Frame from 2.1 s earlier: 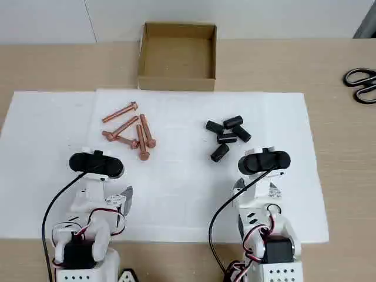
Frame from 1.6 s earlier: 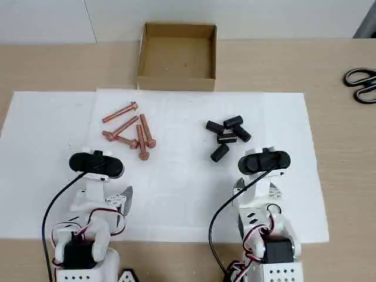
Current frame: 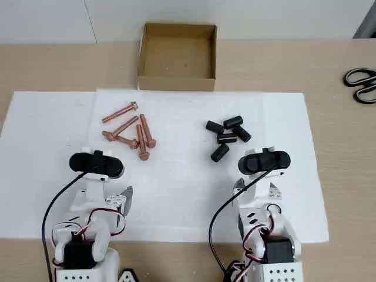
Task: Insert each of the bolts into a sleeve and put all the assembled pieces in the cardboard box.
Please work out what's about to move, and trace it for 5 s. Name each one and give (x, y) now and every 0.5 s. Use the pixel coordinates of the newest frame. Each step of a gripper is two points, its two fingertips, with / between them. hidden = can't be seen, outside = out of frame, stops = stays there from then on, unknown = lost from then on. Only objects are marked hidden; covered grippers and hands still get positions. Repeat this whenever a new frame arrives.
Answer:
left gripper: (102, 183)/(131, 186) (89, 177)/(121, 178) (54, 166)/(90, 162) (57, 164)/(91, 161) (60, 163)/(93, 159) (63, 161)/(94, 158) (74, 163)/(104, 163) (83, 165)/(112, 168) (84, 167)/(112, 171) stops
right gripper: (243, 176)/(265, 173) (254, 169)/(278, 167) (279, 155)/(306, 153) (257, 146)/(282, 143) (234, 137)/(258, 133) (211, 128)/(234, 123) (211, 136)/(233, 135) (211, 143)/(232, 146) (211, 147)/(230, 153) (213, 148)/(231, 158) (216, 148)/(234, 158)

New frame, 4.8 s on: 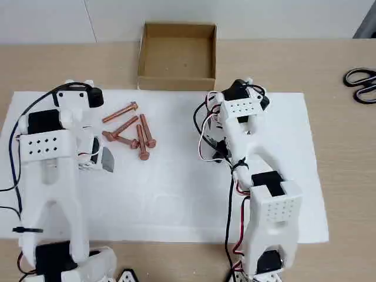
black sleeve: (220, 153) (223, 155) (222, 156) (221, 157) (221, 157) (222, 157) (225, 153) (230, 147) stops
left gripper: (85, 169)/(113, 172) (85, 169)/(113, 172) (85, 169)/(113, 172) (85, 169)/(113, 172) (85, 169)/(113, 172) (85, 169)/(113, 172) (85, 152)/(111, 159) (86, 132)/(109, 143) (99, 100)/(117, 114) (109, 107)/(123, 120) (109, 106)/(119, 116)
right gripper: (216, 147)/(233, 160) (216, 149)/(235, 156) (215, 152)/(232, 157) (215, 156)/(230, 157) (215, 157)/(228, 157) (216, 157)/(228, 157) (219, 153)/(231, 151) (223, 147)/(236, 145) stops

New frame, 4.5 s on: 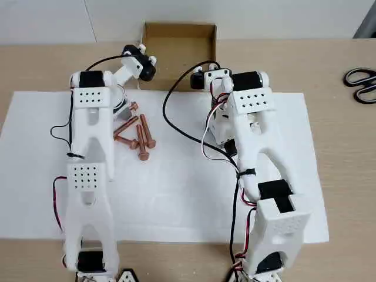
copper bolt: (120, 112) hidden hidden hidden hidden (102, 157) (95, 159) (85, 147) (82, 145) (95, 134) (108, 113)
copper bolt: (122, 129) (123, 127) (123, 125) (121, 127) (118, 132) (115, 137) stops
black sleeve: (231, 147) (231, 147) (231, 147) (231, 147) (231, 147) (231, 147) (231, 147) hidden hidden (241, 125) hidden
left gripper: (109, 107)/(123, 120) (109, 106)/(119, 116) (108, 105)/(116, 112) (106, 117)/(112, 122) (101, 138)/(108, 143) (98, 159)/(104, 163) (91, 160)/(99, 163) (81, 145)/(89, 147) (78, 141)/(86, 142) (91, 128)/(99, 129) (104, 107)/(114, 107)
right gripper: (225, 148)/(237, 145) (225, 148)/(237, 145) (225, 148)/(237, 145) (225, 148)/(237, 145) (225, 148)/(237, 145) (225, 148)/(237, 145) (225, 148)/(237, 145) (223, 141)/(236, 137) (228, 133)/(242, 128) (227, 127)/(243, 121) (214, 138)/(229, 133)

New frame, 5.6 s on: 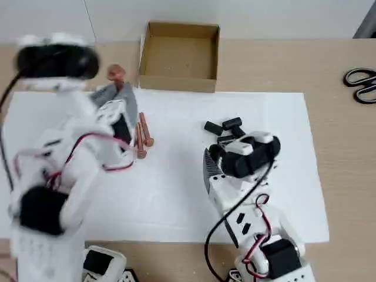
copper bolt: (119, 83) (169, 118) (186, 126) (188, 132) (189, 137) (187, 151) (188, 165) (194, 167) (201, 165) hidden (210, 49)
black sleeve: (216, 153) (199, 163) (194, 170) (195, 171) hidden hidden (188, 171) (194, 169) (202, 168) hidden hidden
left gripper: (115, 83)/(128, 82) (164, 116)/(177, 116) (181, 124)/(193, 125) (184, 131)/(196, 132) (184, 136)/(196, 137) (182, 149)/(193, 152) (179, 160)/(195, 166) (157, 155)/(184, 168) (113, 156)/(149, 168) (83, 165)/(129, 171) (75, 167)/(123, 168)
right gripper: (206, 149)/(222, 146) (190, 159)/(205, 155) (186, 170)/(201, 163) (187, 170)/(201, 164) (186, 172)/(201, 166) (184, 173)/(198, 166) (183, 174)/(197, 166) (188, 169)/(202, 164) (200, 151)/(215, 146) (207, 103)/(221, 98) (201, 49)/(213, 45)

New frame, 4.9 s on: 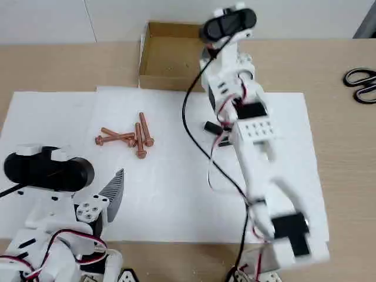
copper bolt: (210, 49) hidden hidden (173, 67) (168, 73) hidden hidden hidden hidden hidden hidden
right gripper: (204, 49)/(216, 45) (189, 48)/(200, 44) (177, 52)/(193, 47) (180, 44)/(201, 37) (199, 41)/(222, 34) (224, 46)/(249, 39) (232, 73)/(257, 67) (225, 124)/(247, 118) (232, 140)/(252, 132) stops

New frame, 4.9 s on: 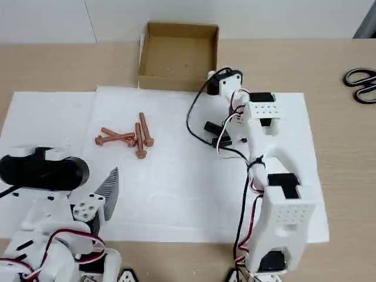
black sleeve: (240, 135) (241, 135) (241, 139) (241, 143) (240, 147) (241, 148) (241, 149) (247, 133) (247, 139) (248, 145) (248, 149)
left gripper: (70, 167)/(117, 167) (70, 167)/(117, 167) (70, 167)/(117, 167) (70, 167)/(117, 167) (70, 167)/(117, 167) (70, 167)/(117, 167) (70, 167)/(117, 167) (84, 145)/(122, 147) (91, 148)/(119, 143) (99, 150)/(116, 139) (103, 152)/(115, 137)
right gripper: (234, 138)/(250, 129) (236, 138)/(251, 130) (235, 140)/(251, 135) (234, 142)/(250, 140) (234, 145)/(248, 145) (235, 146)/(248, 146) (236, 147)/(247, 147) (240, 133)/(253, 130) (241, 139)/(254, 136) (241, 145)/(254, 143) (241, 149)/(254, 146)

